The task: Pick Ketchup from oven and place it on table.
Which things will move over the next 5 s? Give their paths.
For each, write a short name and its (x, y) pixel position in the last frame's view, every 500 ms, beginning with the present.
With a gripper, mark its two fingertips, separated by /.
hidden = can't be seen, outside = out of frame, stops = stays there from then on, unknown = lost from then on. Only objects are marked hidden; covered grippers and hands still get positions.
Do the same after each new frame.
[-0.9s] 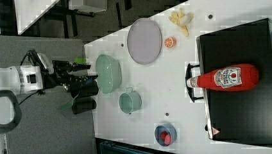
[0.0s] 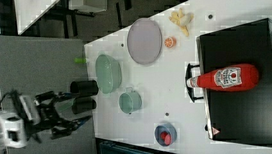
red plush ketchup bottle: (227, 78) (227, 78) (227, 78) (228, 78) (228, 78) (227, 78) (225, 78) (171, 74) (118, 71) (104, 81) (123, 86)
robot gripper: (78, 94)/(91, 117) (134, 86)/(145, 114) (189, 78)/(198, 111) (217, 72)/(222, 104) (226, 65)/(226, 95) (227, 65)/(227, 93) (227, 65)/(226, 92) (171, 60)/(175, 86) (118, 57)/(127, 81) (105, 74)/(113, 87) (124, 81)/(132, 91)

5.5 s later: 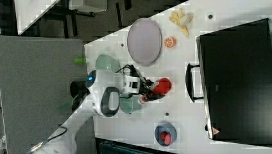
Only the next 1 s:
red plush ketchup bottle: (157, 90) (161, 90) (165, 90)
robot gripper: (158, 84)/(165, 96) (134, 78)/(142, 91) (109, 71)/(119, 86)

